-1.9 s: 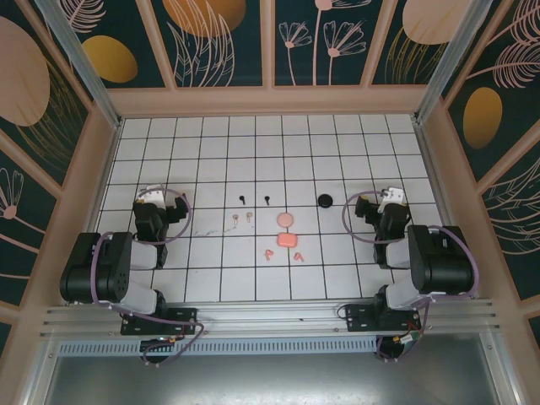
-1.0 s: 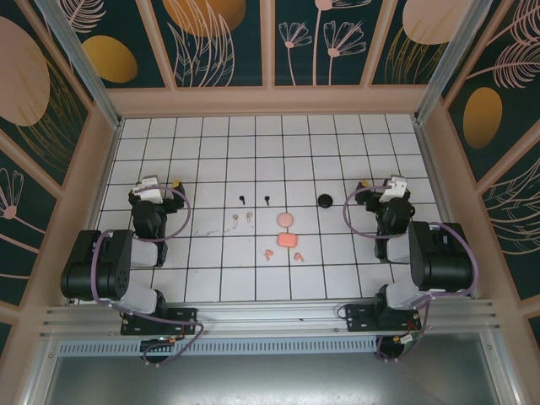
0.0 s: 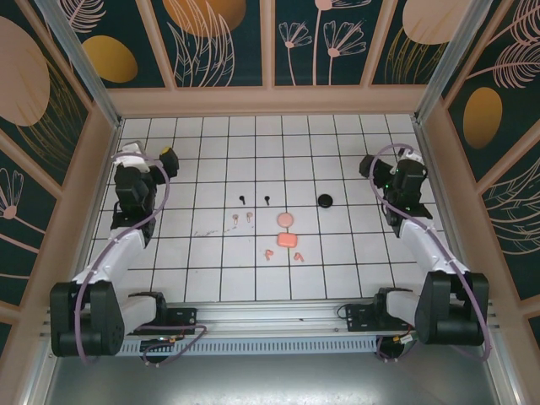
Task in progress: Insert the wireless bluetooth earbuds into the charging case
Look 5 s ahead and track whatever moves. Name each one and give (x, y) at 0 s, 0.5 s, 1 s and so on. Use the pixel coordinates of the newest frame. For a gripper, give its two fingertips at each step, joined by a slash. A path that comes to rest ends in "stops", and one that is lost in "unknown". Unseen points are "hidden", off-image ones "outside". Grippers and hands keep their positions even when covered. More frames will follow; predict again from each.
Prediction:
coral pink charging case: (287, 240) (287, 240) (287, 240) (287, 240) (287, 240) (287, 240) (287, 240) (284, 240) (283, 222) (282, 204) (278, 189)
robot's left gripper: (136, 157)/(166, 149) (166, 175)/(186, 161) (187, 189)/(206, 176) (188, 191)/(207, 178) (195, 191)/(215, 179) (197, 190)/(218, 178) (197, 190)/(218, 178) (197, 190)/(218, 178) (198, 191)/(219, 177) (206, 188)/(223, 178) (231, 194)/(245, 191)
robot's right gripper: (369, 158)/(395, 170) (311, 204)/(334, 212) (282, 225)/(309, 231) (273, 231)/(302, 235) (274, 232)/(302, 236) (276, 237)/(303, 240) (278, 238)/(302, 240) (276, 237)/(296, 239) (277, 238)/(294, 240) (271, 222)/(288, 226) (271, 170)/(284, 179)

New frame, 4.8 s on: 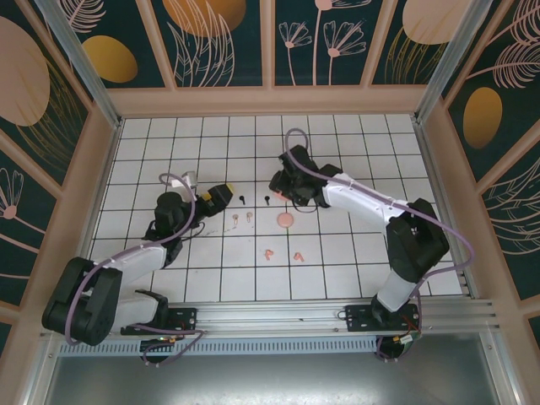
coral pink charging case: (282, 193) (272, 183) (267, 178) (265, 177) (265, 177) (264, 176) (264, 176) (267, 176) (278, 177) (286, 178) (287, 178)
robot's left gripper: (217, 193)/(231, 187) (250, 195)/(260, 194) (261, 185)/(268, 185) (261, 181)/(266, 181) (261, 179)/(265, 179) (261, 178)/(265, 177) (262, 177)/(265, 177) (264, 177)/(267, 177) (277, 169)/(280, 170) (286, 179)/(288, 181) (285, 180)/(287, 182)
robot's right gripper: (276, 187)/(291, 194) (264, 172)/(276, 182) (261, 170)/(273, 181) (259, 172)/(271, 182) (259, 172)/(270, 182) (259, 171)/(270, 182) (258, 171)/(268, 182) (268, 153)/(283, 171) (301, 165)/(318, 170) (291, 179)/(305, 175) (295, 178)/(307, 176)

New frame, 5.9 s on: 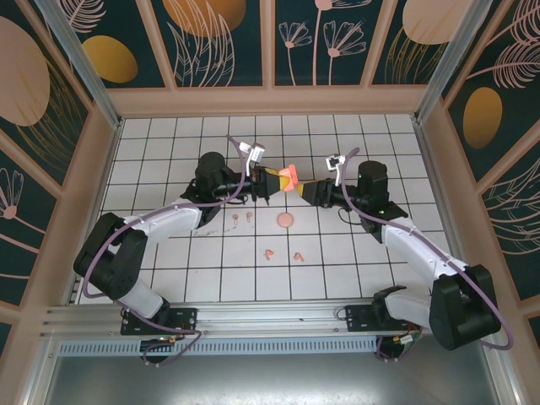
coral pink charging case: (289, 178) (289, 178) (289, 178) (289, 176) (294, 166) (297, 168) (293, 173) (289, 173) (287, 172) (286, 174) (275, 167)
robot's left gripper: (287, 177)/(288, 179) (287, 178)/(288, 180) (288, 179)/(290, 181) (289, 178)/(290, 179) (277, 166)/(288, 175) (269, 136)/(283, 151) (276, 161)/(283, 170) (282, 164)/(286, 172) (283, 169)/(286, 175) (283, 173)/(285, 176) (274, 173)/(276, 176)
robot's right gripper: (298, 187)/(305, 185) (296, 183)/(302, 181) (294, 179)/(297, 179) (295, 179)/(295, 179) (300, 168)/(300, 168) (307, 167)/(307, 167) (303, 173)/(303, 173) (295, 171)/(295, 171) (293, 171)/(293, 171) (292, 172)/(293, 172) (292, 172)/(303, 165)

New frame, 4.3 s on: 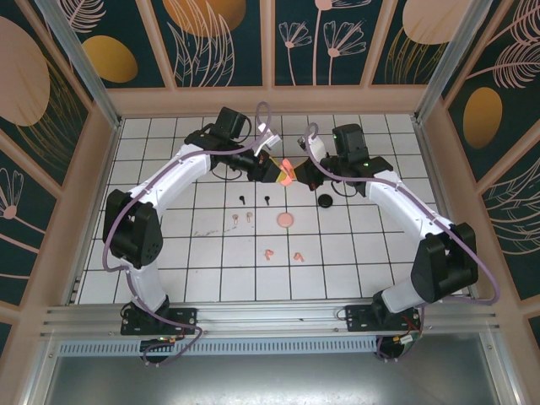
coral pink charging case: (287, 172) (285, 176) (260, 154) (232, 155) (213, 154) (201, 149) (195, 148) (197, 150) (199, 151) stops
robot's left gripper: (283, 173)/(285, 176) (282, 176)/(284, 179) (257, 155)/(260, 158) (229, 162)/(234, 166) (205, 153)/(211, 156) (196, 151)/(202, 153) (195, 152)/(201, 154) (197, 154)/(203, 156) (199, 154)/(205, 157) stops
robot's right gripper: (292, 172)/(292, 172) (290, 174)/(297, 168) (293, 188)/(306, 185) (281, 218)/(296, 220) (266, 241)/(283, 242) (261, 246)/(278, 248) (263, 250)/(278, 253) (265, 250)/(277, 253) (267, 251)/(276, 252) (268, 250)/(274, 251) (268, 240)/(273, 241)

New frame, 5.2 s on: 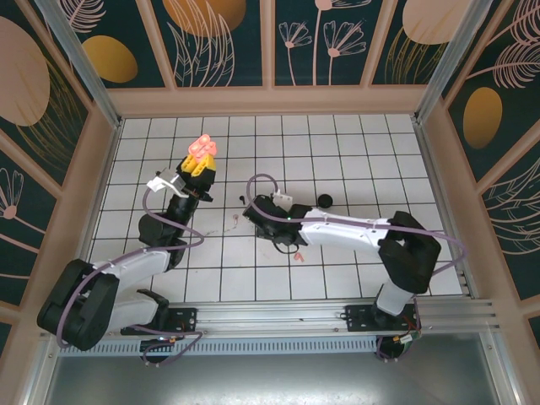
coral pink charging case: (202, 149) (210, 146) (233, 149) (249, 152) stops
robot's left gripper: (203, 152)/(209, 155) (210, 149)/(216, 153) (235, 153)/(241, 158) (248, 154)/(254, 158) stops
robot's right gripper: (267, 225)/(272, 227) (272, 173)/(278, 174) (267, 140)/(274, 139) (258, 143)/(264, 140) (257, 141)/(262, 137) (250, 148)/(254, 145) (249, 148)/(253, 145) (249, 149)/(253, 147) (248, 151)/(252, 148) (246, 153)/(254, 148) (247, 152)/(257, 147)

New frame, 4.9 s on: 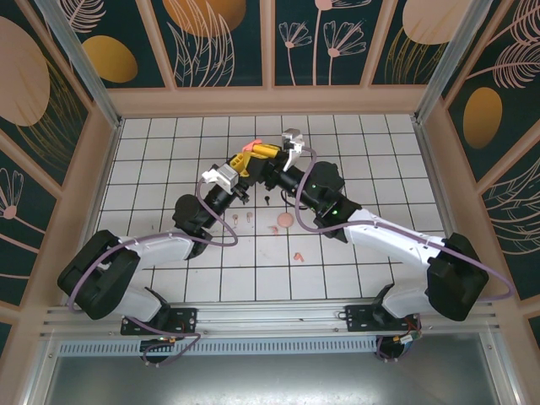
coral pink charging case: (252, 152) (235, 149) (204, 135) (186, 127) (186, 125) (184, 125) (182, 124) (180, 123) stops
coral pink earbud: (273, 230) (243, 185) (240, 185) (240, 185) (240, 185) hidden hidden hidden hidden hidden (240, 185)
robot's left gripper: (252, 155)/(258, 159) (234, 153)/(240, 155) (205, 139)/(212, 139) (187, 130)/(194, 129) (186, 128)/(193, 128) (184, 128)/(191, 127) (182, 127)/(189, 126) stops
robot's right gripper: (246, 153)/(255, 148) (269, 163)/(283, 164) (266, 155)/(281, 158) (244, 167)/(258, 170) (231, 177)/(244, 181) (224, 179)/(238, 183) (221, 180)/(234, 183) (222, 183)/(236, 186) (225, 181)/(239, 183) (237, 177)/(252, 182) (238, 180)/(251, 185)

